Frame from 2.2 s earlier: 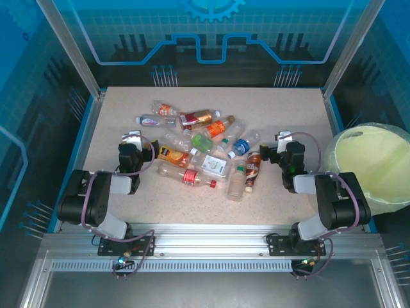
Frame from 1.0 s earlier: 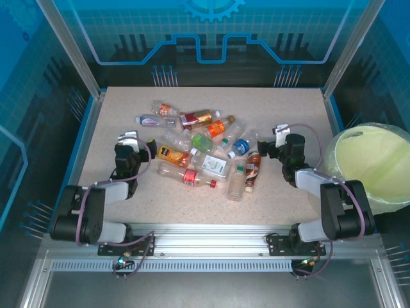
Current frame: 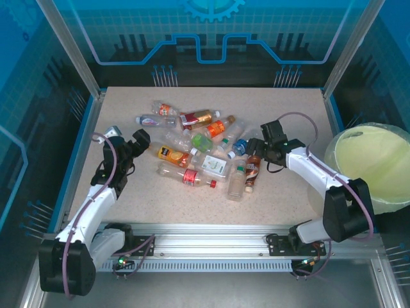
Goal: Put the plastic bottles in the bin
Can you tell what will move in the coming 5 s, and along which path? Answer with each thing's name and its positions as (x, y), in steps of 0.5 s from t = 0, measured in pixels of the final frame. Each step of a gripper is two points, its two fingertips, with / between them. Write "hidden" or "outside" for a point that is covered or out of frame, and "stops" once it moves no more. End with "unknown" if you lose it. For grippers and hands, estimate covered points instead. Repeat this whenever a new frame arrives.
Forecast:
brown-label coffee bottle: (252, 171) (253, 171) (259, 166) (281, 137) hidden hidden (347, 162) (339, 156) hidden hidden hidden
bin with yellow-green liner: (364, 171) (364, 171) (364, 171) (364, 171) (364, 171) (364, 171) (362, 171) (358, 168) stops
robot's left gripper: (126, 146)/(142, 133) (128, 148)/(144, 135) (147, 141)/(165, 133) (182, 132)/(199, 134) (185, 133)/(201, 135) (177, 131)/(196, 131) (171, 133)/(191, 131) (167, 134)/(187, 131) (151, 142)/(172, 134) (142, 159)/(161, 146) (144, 176)/(158, 158)
robot's right gripper: (251, 149)/(271, 156) (249, 158)/(265, 163) (256, 161)/(267, 165) (272, 121)/(284, 123) (334, 94)/(352, 98) (378, 132)/(391, 142) (356, 142)/(365, 151) (343, 133)/(352, 141) (337, 131)/(351, 143) (340, 136)/(358, 155) (335, 127)/(358, 145)

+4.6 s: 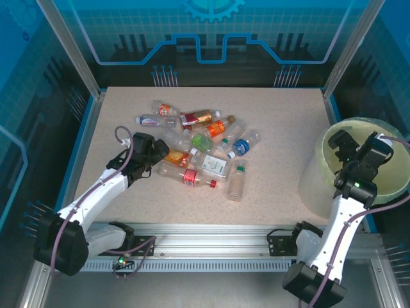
yellow-orange juice bottle: (170, 154) (170, 154) (170, 154) (169, 150) (169, 146) (174, 141) (190, 139) (208, 141) (211, 140) (237, 129) (263, 118)
clear cola bottle with red cap: (186, 176) (186, 176) (186, 176) (185, 177) (184, 179) (183, 181) (183, 183) stops
robot's left gripper: (143, 161)/(162, 148) (143, 176)/(157, 158) (140, 164)/(152, 147) (150, 152)/(159, 138) (154, 151)/(160, 141) (149, 133)/(155, 125) (186, 123)/(193, 121) (203, 120)/(209, 120) (207, 118)/(213, 119) (195, 112)/(211, 113) (172, 120)/(192, 116)
robot's right gripper: (342, 136)/(361, 156) (326, 124)/(349, 139) (270, 127)/(292, 123) (252, 134)/(276, 126) (251, 134)/(275, 126) (246, 141)/(267, 131) (217, 152)/(232, 141) (202, 147)/(214, 139) (202, 145)/(209, 141) (214, 144)/(222, 141) (249, 124)/(259, 121)

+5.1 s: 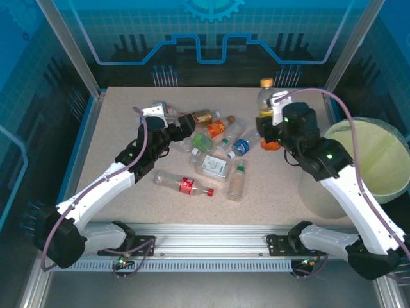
yellow-orange juice bottle: (268, 116) (349, 115) (362, 144) (365, 151) (343, 161) (336, 163) (335, 162) hidden hidden (335, 161) (335, 161)
clear cola bottle with red cap: (183, 184) (183, 184) (183, 184) (183, 184) (183, 184) (183, 184) (183, 184) (183, 184) (183, 184) (182, 184) (183, 159)
robot's left gripper: (169, 122)/(189, 117) (162, 128)/(183, 121) (156, 131)/(177, 124) (146, 146)/(167, 137) (138, 160)/(159, 148) (138, 170)/(156, 154) (146, 181)/(160, 162) (157, 189)/(168, 170) (162, 187)/(172, 171) (164, 180)/(171, 170) (167, 144)/(176, 139)
robot's right gripper: (261, 118)/(272, 115) (342, 112)/(356, 115) (361, 147)/(372, 153) (359, 149)/(370, 158) (354, 140)/(372, 156) (346, 138)/(369, 157) (333, 128)/(358, 142) (293, 123)/(318, 124) (268, 129)/(291, 123) (253, 132)/(276, 123) (245, 133)/(266, 122)

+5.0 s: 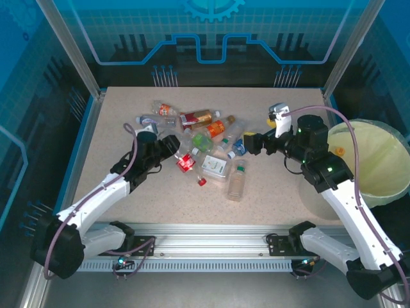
clear cola bottle with red cap: (183, 159) (208, 139) (218, 138) (220, 138) (226, 138) (243, 134) (307, 114) (364, 123) (367, 142) (370, 161) (373, 176)
robot's left gripper: (167, 145)/(176, 140) (200, 117)/(207, 119) (216, 115)/(221, 118) (217, 115)/(223, 119) (216, 115)/(224, 121) (202, 109)/(216, 119) (178, 117)/(199, 121) (170, 121)/(193, 122) (167, 122)/(190, 123) (166, 124)/(189, 124) (163, 129)/(186, 127)
robot's right gripper: (245, 133)/(267, 122) (230, 140)/(247, 126) (211, 144)/(224, 132) (211, 142)/(219, 134) (213, 142)/(220, 135) (235, 137)/(245, 130) (296, 113)/(313, 111) (358, 119)/(375, 125) (398, 146)/outside (390, 149)/(406, 166) (386, 148)/(404, 168)

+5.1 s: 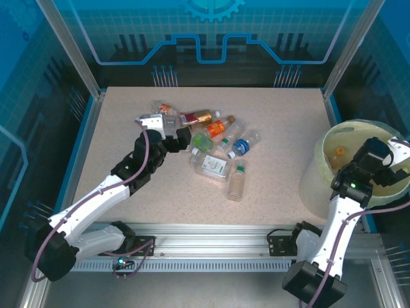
clear bottle with green neck band: (237, 182) (237, 182) (237, 182) (237, 182) (237, 182) (241, 182) (242, 181) (244, 176) (253, 149) (286, 126) hidden
robot's left gripper: (161, 129)/(185, 127) (153, 133)/(175, 127) (151, 135)/(172, 126) (146, 139)/(166, 129) (146, 141)/(165, 129) (145, 142)/(165, 131) (146, 145)/(166, 133) (149, 146)/(168, 135) (151, 146)/(170, 135) stops
robot's right gripper: (384, 146)/(403, 167) (360, 127)/(383, 148) (282, 107)/(308, 112) (246, 136)/(270, 141) (228, 178)/(249, 180) (234, 183)/(252, 183) (233, 188)/(249, 185) (237, 184)/(249, 182) (243, 158)/(257, 156) (270, 127)/(286, 124) (332, 124)/(349, 128)

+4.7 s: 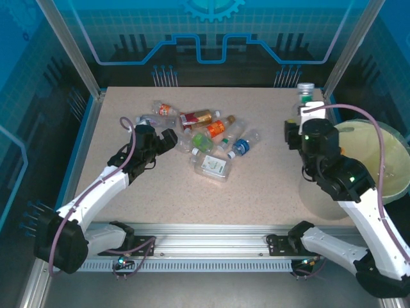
robot's left gripper: (152, 146)/(171, 135) (153, 146)/(172, 135) (154, 142)/(173, 131) (151, 141)/(169, 129) (148, 144)/(165, 130) (147, 147)/(163, 133) (146, 150)/(163, 135) (142, 137)/(152, 118) (142, 129)/(147, 111) (146, 130)/(149, 115) (148, 127)/(149, 117)
robot's right gripper: (293, 121)/(310, 120) (346, 130)/(363, 136) (354, 157)/(368, 165) (352, 164)/(369, 176) (352, 158)/(374, 174) (339, 138)/(363, 157) (319, 130)/(342, 142) (282, 135)/(300, 133) (240, 142)/(260, 133) stops

